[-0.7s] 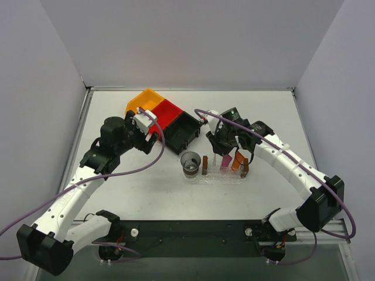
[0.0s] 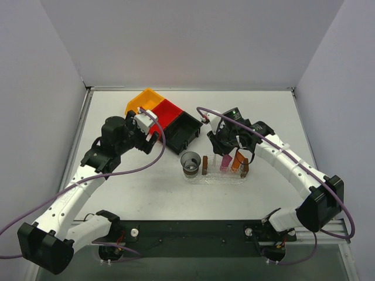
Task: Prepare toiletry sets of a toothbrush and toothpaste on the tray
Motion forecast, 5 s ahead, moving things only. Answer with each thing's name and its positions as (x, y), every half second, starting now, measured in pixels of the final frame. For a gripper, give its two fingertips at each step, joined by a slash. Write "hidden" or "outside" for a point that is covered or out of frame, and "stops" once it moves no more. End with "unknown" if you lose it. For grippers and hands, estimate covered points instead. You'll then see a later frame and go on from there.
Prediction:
robot's left gripper: (143, 125)/(157, 138) (143, 125)/(157, 138) (143, 125)/(157, 138) (143, 125)/(157, 138) (143, 125)/(157, 138) (142, 125)/(157, 138) (132, 126)/(149, 136) (114, 122)/(134, 127) (106, 123)/(126, 124) (102, 126)/(122, 127) (104, 126)/(124, 128)
robot's right gripper: (215, 151)/(217, 149) (215, 151)/(217, 149) (214, 150)/(217, 147) (213, 149)/(217, 145) (215, 147)/(219, 143) (222, 143)/(228, 137) (240, 137)/(251, 130) (255, 134)/(270, 132) (262, 133)/(285, 133) (269, 133)/(294, 134) (269, 133)/(294, 134)

